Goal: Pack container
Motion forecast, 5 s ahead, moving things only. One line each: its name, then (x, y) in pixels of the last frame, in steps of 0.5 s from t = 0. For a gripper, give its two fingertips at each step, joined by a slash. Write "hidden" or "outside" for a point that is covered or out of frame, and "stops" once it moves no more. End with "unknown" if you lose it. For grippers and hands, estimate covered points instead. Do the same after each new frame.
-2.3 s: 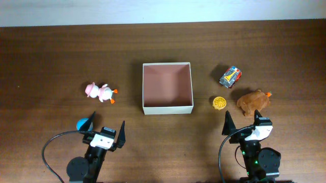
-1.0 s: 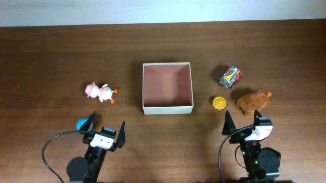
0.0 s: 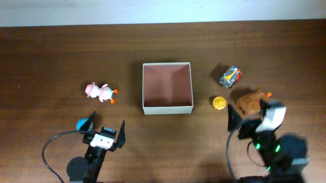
grey and red toy truck: (231, 77) (231, 77) (231, 77) (231, 77) (231, 77) (230, 77) (229, 77) (229, 77) (222, 79) stops
right gripper: (229, 104)/(262, 99) (221, 85)/(252, 91) (215, 70)/(245, 86) (217, 71)/(245, 91) (215, 72)/(241, 88) (218, 76)/(239, 88) (221, 78)/(237, 86) (221, 79)/(237, 85) (217, 71)/(237, 76) (218, 64)/(241, 66) (216, 69)/(239, 72)

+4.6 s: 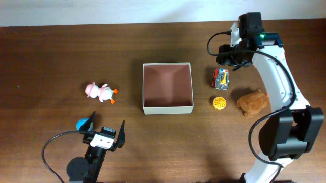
grey and red toy truck: (221, 79) (221, 79) (221, 79) (221, 78) (220, 74) (204, 60) (178, 60) (163, 67) (162, 71) (160, 75) (157, 77)
right gripper: (219, 62)/(241, 65) (215, 71)/(238, 74) (212, 80)/(235, 83) (213, 81)/(231, 83) (213, 77)/(229, 80) (198, 63)/(209, 68) (174, 64)/(183, 70) (158, 72)/(169, 77) (157, 77)/(169, 80) (154, 81)/(168, 82) (150, 82)/(166, 83)

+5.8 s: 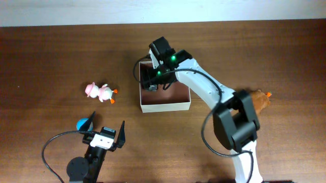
right gripper: (144, 85)/(161, 85) (147, 81)/(162, 82) (151, 83)/(162, 83) (156, 84)/(163, 85) (154, 84)/(161, 84) (153, 82)/(160, 83) (162, 81)/(171, 82) (166, 81)/(180, 81) (168, 80)/(184, 81) (169, 81)/(186, 82) (168, 81)/(187, 82)

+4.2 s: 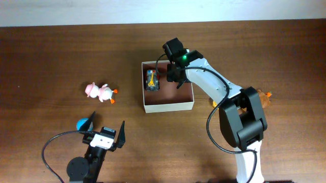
brown plush animal: (254, 103) (254, 103) (254, 103) (254, 103) (254, 103) (254, 103) (254, 103) (253, 103) (247, 82) (186, 66) (183, 72)
right gripper: (169, 80)/(185, 81) (169, 82)/(187, 83) (167, 78)/(187, 79) (197, 68)/(223, 74) (232, 67)/(262, 78) (239, 83)/(266, 95) (244, 94)/(267, 105) (247, 95)/(263, 104) (244, 77)/(257, 84) (186, 67)/(195, 74) (181, 73)/(191, 78)

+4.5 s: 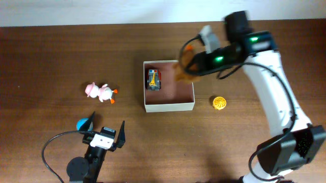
brown plush animal: (186, 66) (183, 72) (180, 78) (177, 86) (177, 86) (177, 85) (178, 83) (178, 83) (178, 82) hidden (177, 81)
right gripper: (186, 67)/(195, 74) (181, 73)/(191, 78) (176, 79)/(187, 82) (171, 83)/(189, 84) (168, 87)/(186, 87) (166, 90)/(183, 89) (167, 91)/(181, 90) (167, 92)/(180, 90) (163, 93)/(176, 92) (152, 95)/(167, 97) (148, 92)/(164, 95)

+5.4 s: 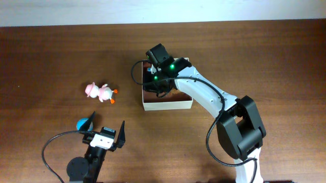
right gripper: (146, 89)/(161, 92) (144, 86)/(159, 89) (141, 85)/(157, 89) (138, 85)/(154, 90) (146, 82)/(165, 85) (165, 78)/(189, 79) (192, 84)/(221, 84) (202, 98)/(231, 98) (207, 102)/(229, 105) (212, 102)/(225, 105) (211, 95)/(222, 98)

